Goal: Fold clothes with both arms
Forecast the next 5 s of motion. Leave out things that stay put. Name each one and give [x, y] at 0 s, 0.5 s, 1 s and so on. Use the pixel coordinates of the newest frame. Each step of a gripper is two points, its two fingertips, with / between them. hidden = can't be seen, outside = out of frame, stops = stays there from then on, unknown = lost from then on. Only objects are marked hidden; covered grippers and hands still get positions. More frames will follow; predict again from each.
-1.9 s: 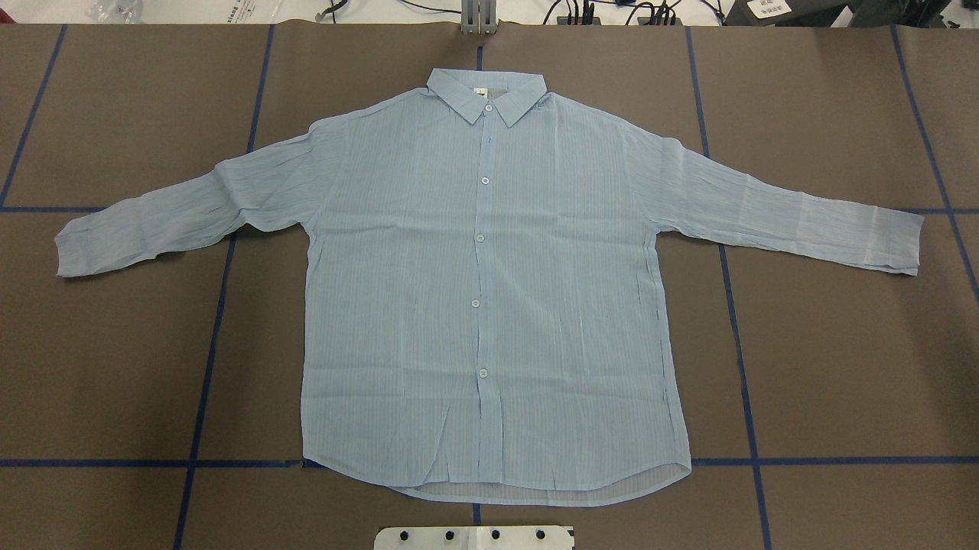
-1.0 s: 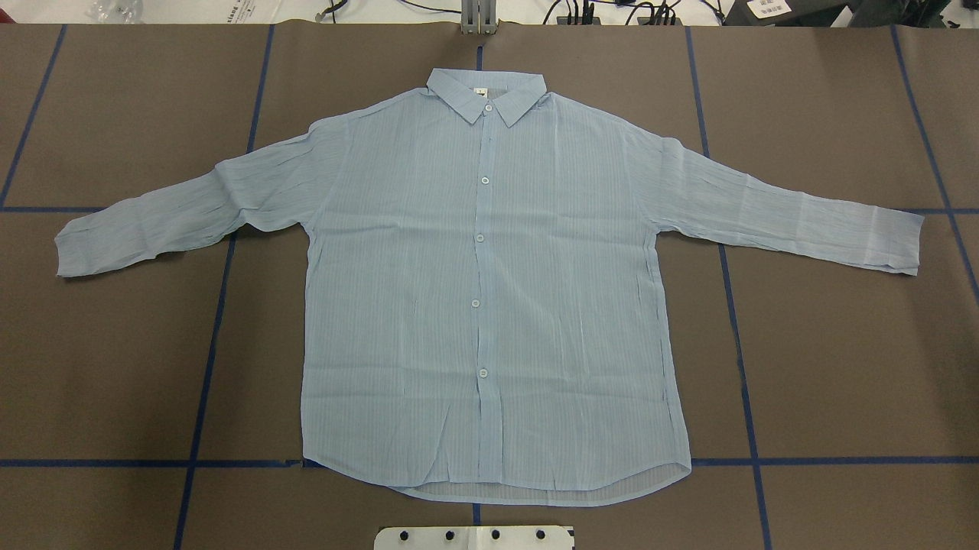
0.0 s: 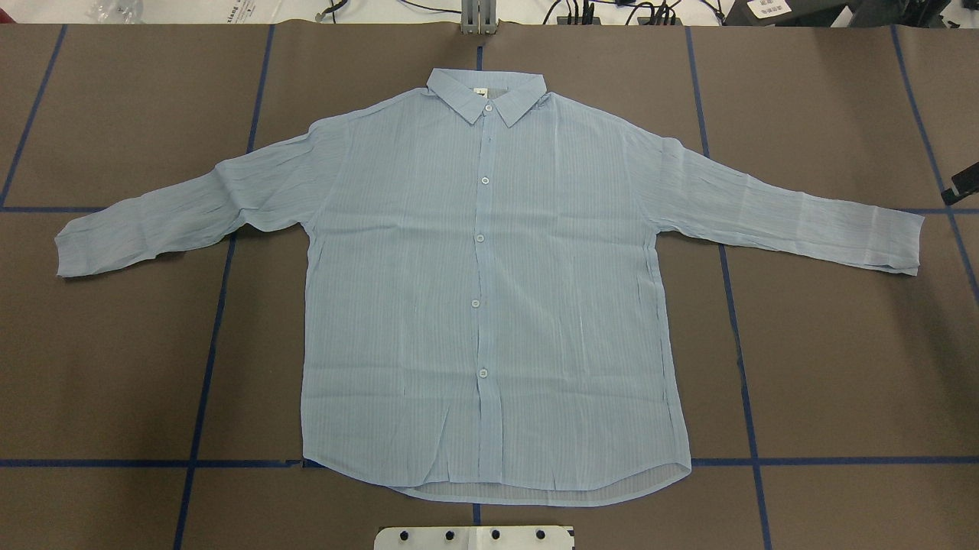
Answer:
light blue button-up shirt: [488, 286] [488, 286] [488, 286] [488, 286] [488, 286] [488, 286] [488, 286] [485, 286] [475, 286] [463, 288] [457, 290]
robot's right gripper: [947, 201]/outside [920, 210]/[964, 198] [917, 222]/[957, 210] [909, 228]/[945, 217] [910, 227]/[936, 219] [908, 226]/[931, 219] [916, 222]/[916, 222] [886, 195]/[886, 195] [751, 194]/[751, 194] [556, 184]/[556, 184] [434, 159]/[435, 159]

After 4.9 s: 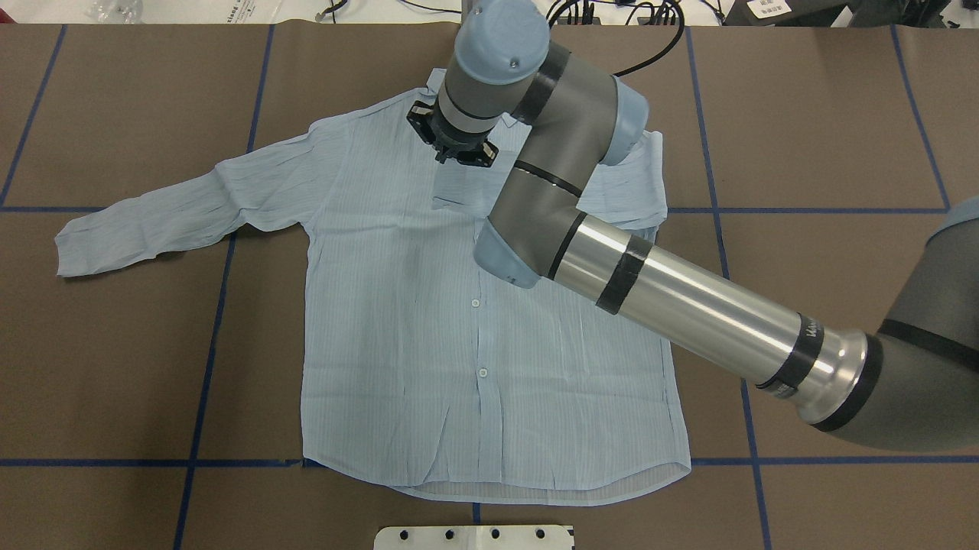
robot's left gripper: outside outside outside outside outside outside/[30, 205] [39, 227]/[65, 227] [56, 239]/[77, 240] [56, 241]/[76, 242] [58, 231]/[79, 232] [70, 229]/[71, 229]
robot's right gripper: [444, 158]/[445, 158] [406, 160]/[406, 160] [404, 156]/[405, 157] [376, 141]/[406, 160] [413, 149]/[462, 183] [526, 169]/[575, 201] [565, 180]/[615, 209] [571, 184]/[621, 213] stops

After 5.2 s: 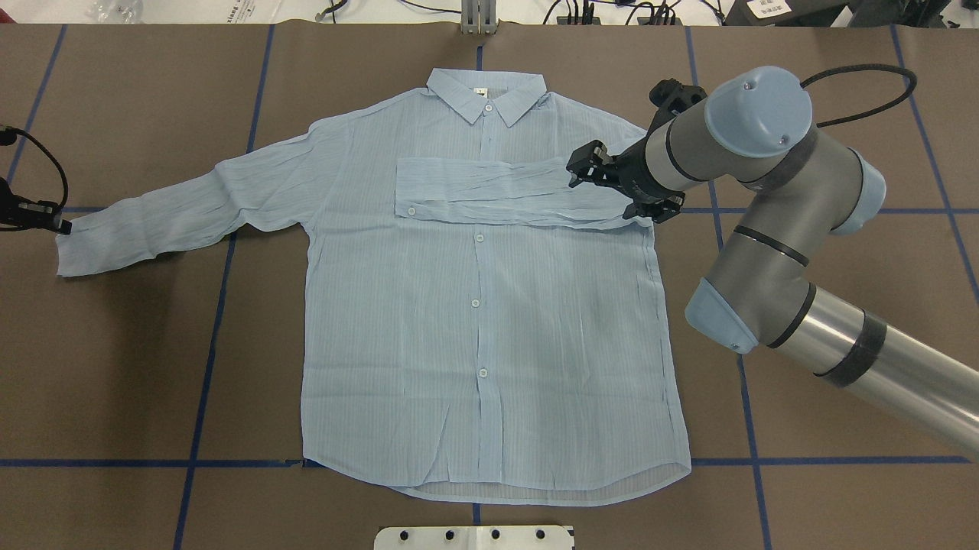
light blue button-up shirt: [456, 290] [456, 290] [456, 290] [456, 290] [456, 290] [456, 290] [457, 290] [469, 292] [484, 297] stops
robot's left gripper: [69, 229]/[69, 229] [57, 217]/[74, 218] [45, 217]/[80, 219] [45, 220]/[78, 222] [49, 224]/[82, 226] [61, 230]/[82, 231] [86, 229]/[86, 229] [180, 179]/[180, 179] [362, 160]/[363, 159] [487, 146]/[487, 145] [526, 141]/[527, 140]
robot's right gripper: [574, 183]/[623, 212] [575, 184]/[625, 213] [575, 183]/[625, 212] [579, 185]/[628, 214] [597, 192]/[647, 221] [603, 193]/[652, 222] [608, 189]/[657, 219] [670, 188]/[721, 211] [745, 186]/[799, 203] [764, 190]/[819, 205] [767, 194]/[822, 208]

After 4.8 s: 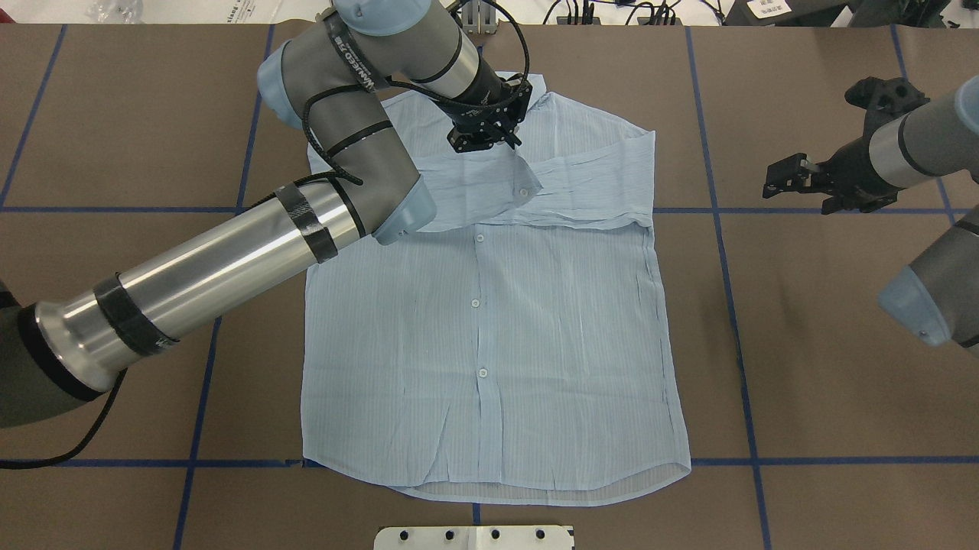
robot's left gripper: [514, 144]/[515, 144] [540, 134]/[540, 133] [546, 135]/[566, 116] [541, 143]/[581, 101] [441, 199]/[482, 163] [373, 212]/[414, 183] [366, 208]/[406, 179] [366, 214]/[405, 187] [367, 219]/[407, 192] [368, 221]/[407, 195] [375, 257]/[415, 231]
robot's right gripper: [766, 192]/[821, 207] [767, 195]/[821, 209] [764, 195]/[817, 208] [721, 213]/[770, 232] [657, 290]/[703, 320] [693, 383]/[742, 412] [678, 442]/[726, 470] [661, 457]/[703, 482] [668, 456]/[698, 474] [675, 458]/[692, 468] [688, 467]/[688, 467]

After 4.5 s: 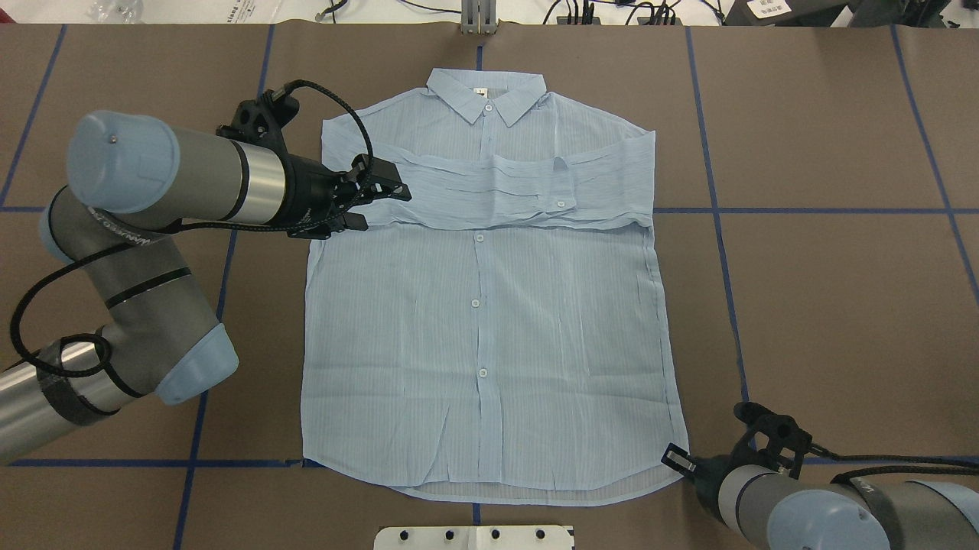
light blue button-up shirt: [489, 299] [489, 299] [489, 299] [489, 299] [490, 300] [491, 302] [492, 304] [493, 298] [491, 253] [488, 219] [488, 206]
robot's left gripper: [368, 222]/[407, 195] [374, 263]/[415, 237] [291, 391]/[337, 370] [285, 452]/[326, 433] [301, 465]/[325, 453] [312, 450]/[312, 450] [309, 458]/[310, 458] [292, 411]/[292, 411] [284, 283]/[284, 283] [289, 187]/[289, 187] [306, 149]/[306, 149]
robot's right gripper: [676, 459]/[691, 468] [688, 467]/[689, 468] [687, 469]/[687, 470] [683, 470]/[683, 470] [683, 468]/[683, 469] [682, 466]/[682, 466] [698, 470]/[698, 470] [707, 397]/[707, 398] [724, 304]/[724, 304] [708, 230]/[708, 231] [694, 170]/[694, 171]

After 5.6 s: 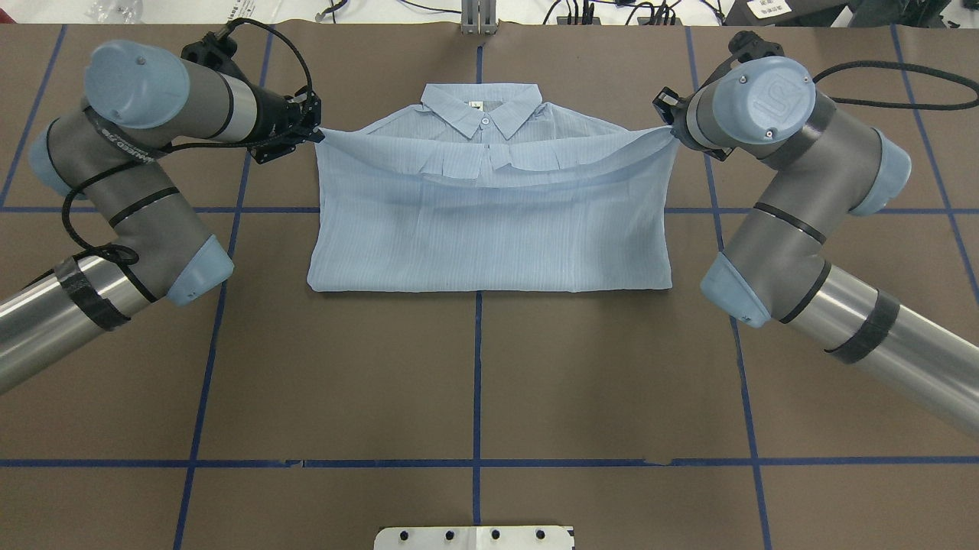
robot's left gripper: [320, 136]/[320, 136] [323, 124]/[323, 124] [324, 118]/[325, 118] [326, 118]/[326, 117] [317, 124]/[336, 108] [308, 125]/[333, 104] [304, 127]/[328, 106] [301, 129]/[325, 108] [298, 130]/[322, 110] stops
robot's right gripper: [676, 130]/[677, 130] [663, 123]/[663, 123] [663, 124]/[663, 124] [659, 124]/[659, 124] [649, 118]/[660, 126] [635, 127]/[660, 145] [645, 214]/[672, 235] [656, 262]/[685, 284] [655, 268]/[677, 286] [663, 276]/[663, 276] [665, 281]/[665, 281]

